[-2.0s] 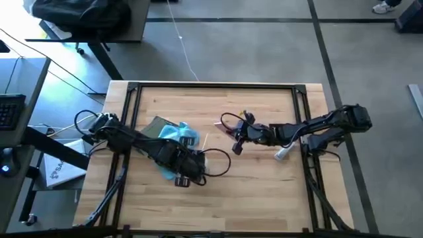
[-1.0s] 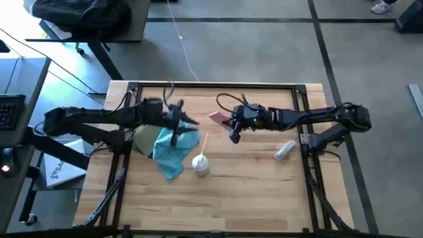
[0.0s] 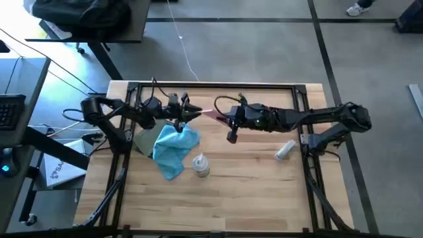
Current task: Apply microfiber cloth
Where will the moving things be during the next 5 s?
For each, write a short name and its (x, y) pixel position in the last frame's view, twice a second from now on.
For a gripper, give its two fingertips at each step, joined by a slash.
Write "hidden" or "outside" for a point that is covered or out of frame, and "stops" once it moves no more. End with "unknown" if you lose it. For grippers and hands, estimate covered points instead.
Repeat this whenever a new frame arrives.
pink smartphone: (216, 117) (214, 111) (213, 106) (211, 100) (208, 102) (205, 105) (205, 104) (208, 103) (208, 108) (210, 121) (210, 125)
left gripper: (202, 114)/(203, 109) (201, 111)/(203, 104) (201, 108)/(202, 99) (201, 106)/(202, 93) (201, 107)/(203, 95) (201, 109)/(203, 96) (203, 103)/(203, 97) (206, 99)/(205, 95) (211, 103)/(210, 100) (216, 116)/(216, 113) (217, 121)/(217, 118)
right gripper: (216, 118)/(217, 116) (214, 113)/(216, 110) (213, 107)/(214, 104) (211, 101)/(213, 98) (208, 104)/(210, 101) (205, 108)/(207, 104) (204, 106)/(206, 102) (208, 104)/(210, 96) (211, 123)/(211, 113) (204, 144)/(205, 139) (200, 150)/(200, 147)

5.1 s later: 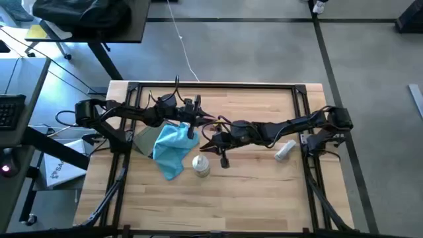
pink smartphone: (210, 126) (210, 125) (209, 124) (210, 123) (215, 123) (215, 123) (214, 123) (214, 123) (213, 122) (211, 114) (206, 104)
left gripper: (217, 121)/(217, 118) (217, 121)/(217, 118) (215, 118)/(215, 116) (216, 117)/(216, 114) (220, 118)/(220, 115) (219, 116)/(219, 112) (218, 114)/(218, 111) (218, 114)/(218, 111) (218, 114)/(218, 111) (214, 107)/(213, 103) (205, 99)/(205, 96)
right gripper: (200, 151)/(200, 148) (200, 153)/(200, 151) (200, 151)/(200, 149) (201, 150)/(201, 148) (201, 152)/(201, 150) (201, 153)/(201, 150) (201, 153)/(201, 150) (201, 153)/(201, 151) (200, 154)/(201, 151) (205, 146)/(205, 142) (214, 136)/(215, 132)

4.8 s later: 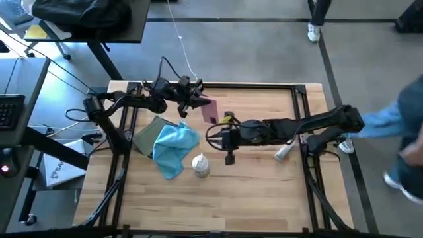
pink smartphone: (210, 110) (200, 95) (211, 99) (216, 107) (220, 113) (221, 114) (222, 116) (225, 108) (235, 108) (237, 119) (240, 131)
left gripper: (211, 102)/(210, 99) (197, 95)/(198, 92) (210, 111)/(211, 108) (219, 124)/(219, 121) (224, 130)/(224, 127) (223, 131)/(223, 126) (223, 132)/(221, 126) (212, 128)/(214, 120) (206, 105)/(209, 95) (203, 118)/(208, 110) (201, 132)/(208, 126)
right gripper: (208, 141)/(208, 137) (224, 128)/(226, 124) (230, 114)/(234, 111) (228, 101)/(230, 103) (224, 97)/(226, 99) (223, 99)/(225, 99) (223, 100)/(224, 99) (225, 98)/(226, 96) (233, 102)/(234, 99) (234, 115)/(235, 111) (234, 128)/(236, 124)

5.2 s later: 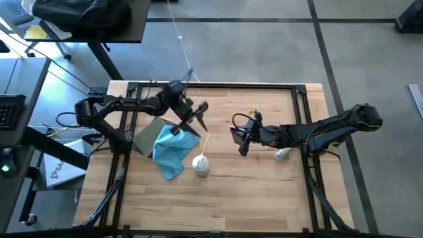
pink smartphone: (241, 136) (237, 138) (236, 139) (235, 139) (235, 139) (232, 134) (228, 128) (219, 122) (214, 126) (218, 127) (224, 122)
left gripper: (200, 137)/(208, 132) (207, 152)/(209, 151) (206, 151)/(208, 150) (204, 155)/(206, 154) stops
right gripper: (235, 133)/(236, 130) (231, 135)/(232, 132) (230, 136)/(231, 133) (229, 136)/(231, 133) (229, 136)/(231, 133) (227, 130)/(228, 127) (223, 123)/(225, 120) (215, 117)/(217, 114) (211, 121)/(212, 117) (214, 121)/(215, 117) (220, 116)/(221, 113)

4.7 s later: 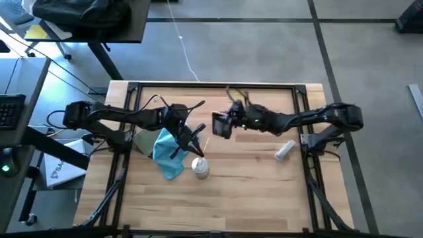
pink smartphone: (221, 125) (225, 121) (228, 120) (229, 125) (230, 139) (234, 154) (234, 166) (233, 174) stops
white spray can with straw: (201, 168) (201, 168) (201, 168) (201, 168) (201, 168) (201, 168) (201, 168) (201, 167) (203, 161) (208, 139) (208, 125)
left gripper: (202, 157)/(204, 155) (200, 154)/(202, 153) (196, 150)/(197, 148) (188, 142)/(190, 140) (196, 139)/(197, 137) (190, 160)/(192, 158) (185, 182)/(186, 179) (194, 186)/(196, 183) (202, 172)/(203, 169) (211, 151)/(212, 148) (210, 139)/(211, 137)
right gripper: (217, 118)/(218, 115) (221, 115)/(223, 112) (224, 115)/(226, 112) (225, 120)/(227, 117) (226, 135)/(227, 131) (229, 151)/(230, 146) (228, 164)/(229, 160) (227, 172)/(228, 168) stops

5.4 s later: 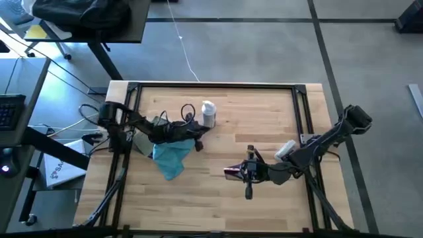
pink smartphone: (234, 173) (225, 175) (219, 174) (218, 173) (217, 172) (216, 171) (215, 171) stops
left gripper: (210, 130)/(210, 128) (198, 157)/(199, 155) (193, 170)/(193, 165) (199, 172)/(200, 164) (209, 173)/(210, 164) (213, 171)/(213, 166) (215, 170)/(215, 167) (215, 170)/(215, 167) (211, 172)/(211, 169) (211, 171)/(211, 167) (211, 171)/(211, 164)
right gripper: (229, 172)/(229, 167) (220, 173)/(220, 168) (215, 172)/(215, 168) (213, 171)/(214, 166) (212, 170)/(213, 165) (212, 169)/(212, 164) (211, 169)/(212, 164) (211, 170)/(212, 163) (213, 175)/(214, 166) (213, 172)/(214, 166) (212, 170)/(213, 166)

